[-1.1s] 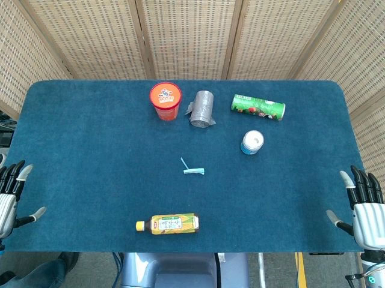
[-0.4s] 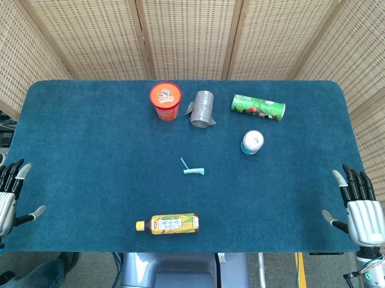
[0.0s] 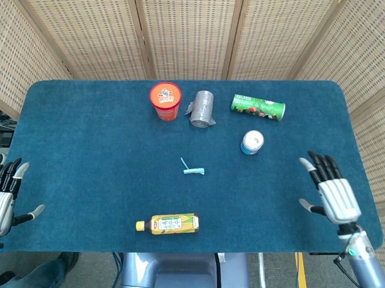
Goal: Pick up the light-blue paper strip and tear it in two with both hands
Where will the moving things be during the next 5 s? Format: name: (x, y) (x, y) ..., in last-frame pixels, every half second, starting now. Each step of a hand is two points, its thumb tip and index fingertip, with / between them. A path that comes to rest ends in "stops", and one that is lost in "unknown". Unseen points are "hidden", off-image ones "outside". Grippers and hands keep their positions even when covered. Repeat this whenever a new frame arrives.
light-blue paper strip: (194, 171) (194, 171) (194, 171) (194, 171) (194, 171) (194, 171) (192, 172) (184, 173) (180, 175) (179, 178) (178, 178)
thin light-blue paper slip: (185, 163) (185, 163) (185, 163) (185, 163) (185, 163) (185, 163) (182, 165) (172, 168) (169, 169) (167, 172) (167, 172)
left robot hand: (44, 205)/(29, 163) (44, 201)/(28, 159) (45, 199)/(29, 156) (45, 197)/(28, 155) (45, 196)/(28, 154) (46, 197)/(30, 155) (52, 194)/(40, 153) (79, 178)/(84, 138) (117, 170)/(133, 149) (139, 175)/(153, 156) (152, 178)/(167, 160)
right robot hand: (300, 200)/(300, 158) (257, 183)/(249, 155) (220, 176)/(216, 160) (205, 176)/(201, 161) (200, 176)/(196, 165) (201, 173)/(199, 167) (200, 173)/(197, 167) (192, 173)/(189, 167) (189, 175)/(186, 170) (187, 177)/(184, 172) (186, 177)/(184, 172)

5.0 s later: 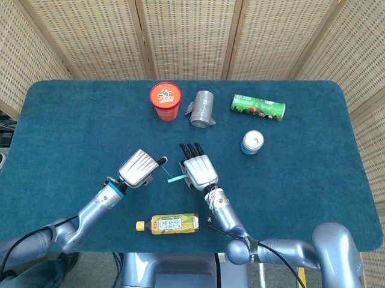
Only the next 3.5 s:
light-blue paper strip: (178, 178) (179, 178) (180, 177) (182, 176) (185, 172) (196, 170) stops
thin light-blue paper slip: (167, 172) (168, 173) (170, 172) (170, 172) (168, 169) (137, 160) (122, 178) (122, 178)
left robot hand: (152, 178)/(167, 160) (159, 176)/(173, 160) (166, 174)/(178, 163) (167, 171)/(175, 165) (164, 168)/(169, 163) (133, 160)/(138, 154) (105, 167)/(111, 151) (75, 167)/(78, 128)
right robot hand: (186, 177)/(184, 172) (187, 177)/(184, 172) (189, 176)/(186, 171) (191, 175)/(188, 170) (193, 174)/(191, 169) (204, 170)/(202, 165) (204, 173)/(200, 164) (219, 168)/(209, 130)

